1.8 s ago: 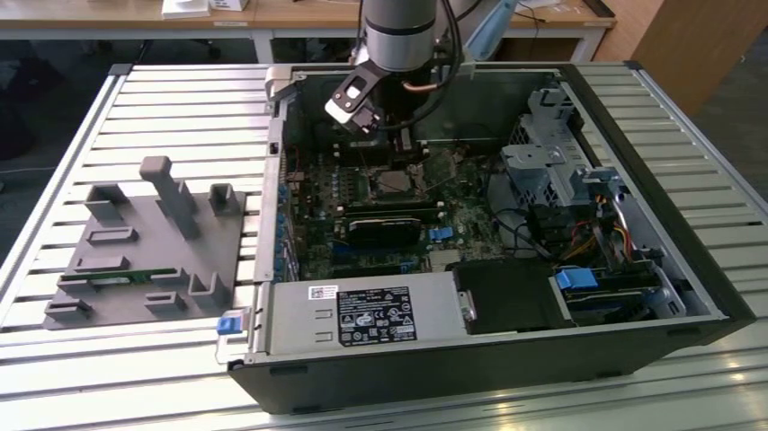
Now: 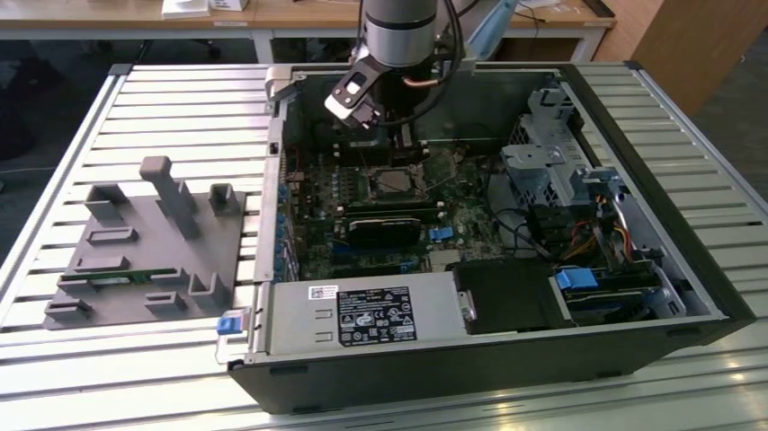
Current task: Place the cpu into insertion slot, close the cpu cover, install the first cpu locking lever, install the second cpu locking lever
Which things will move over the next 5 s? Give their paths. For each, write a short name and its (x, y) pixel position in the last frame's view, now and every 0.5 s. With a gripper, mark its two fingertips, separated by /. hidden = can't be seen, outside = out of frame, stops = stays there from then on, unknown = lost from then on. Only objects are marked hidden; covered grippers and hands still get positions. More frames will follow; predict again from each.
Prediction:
gripper: (398, 171)/(398, 170) (398, 170)/(398, 169) (399, 170)/(399, 169) (403, 169)/(403, 168) (406, 169)/(406, 168) (410, 169)/(409, 168) (412, 168)/(412, 167) (413, 163)/(413, 162) (419, 163)/(418, 162) (421, 164)/(421, 163) (424, 167)/(424, 166)

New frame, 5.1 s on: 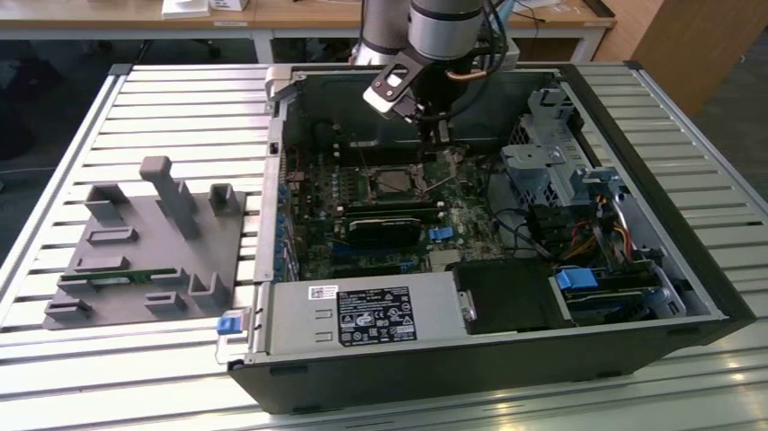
gripper: (426, 167)/(426, 166) (435, 167)/(434, 165) (438, 165)/(438, 164) (441, 164)/(441, 163) (445, 164)/(445, 163) (449, 164)/(448, 163) (451, 164)/(450, 163) (454, 164)/(453, 163) (457, 164)/(457, 163) (460, 164)/(460, 163) (464, 164)/(464, 162)

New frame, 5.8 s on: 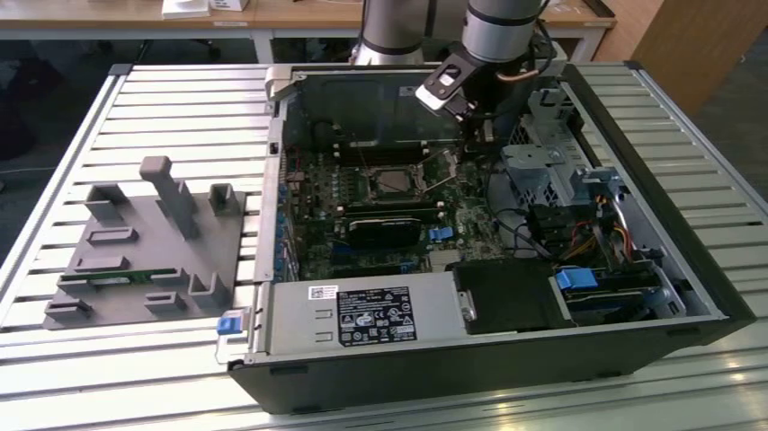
gripper: (465, 165)/(465, 164) (465, 167)/(464, 166) (461, 168)/(460, 167) (457, 169)/(456, 168) (453, 169)/(453, 168) (451, 169)/(450, 168) (449, 169)/(448, 168) stops

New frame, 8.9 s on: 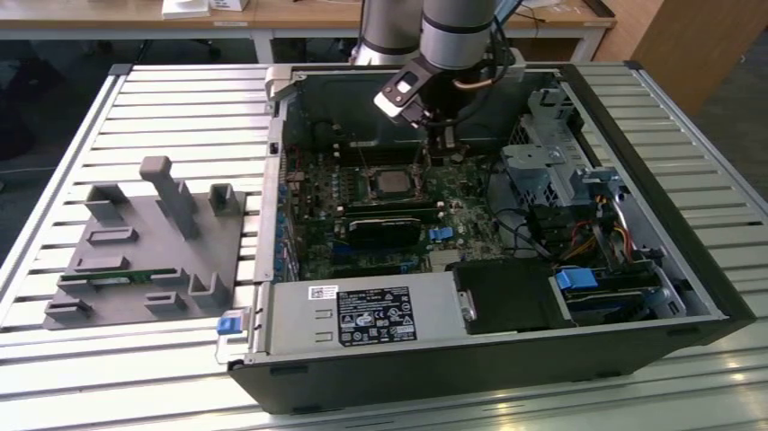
metal cpu locking lever: (424, 177) (423, 177) (422, 177) (421, 177) (420, 177) (417, 177) (415, 178) (412, 179) (410, 179) stops
gripper: (434, 171)/(434, 170) (432, 171)/(432, 170) (430, 171)/(430, 170) (430, 171)/(429, 170) (427, 172)/(427, 171) (424, 173)/(424, 172) (421, 175)/(421, 174) (416, 176)/(416, 175) (411, 176)/(411, 175) (408, 177)/(408, 176) (403, 177)/(403, 176)

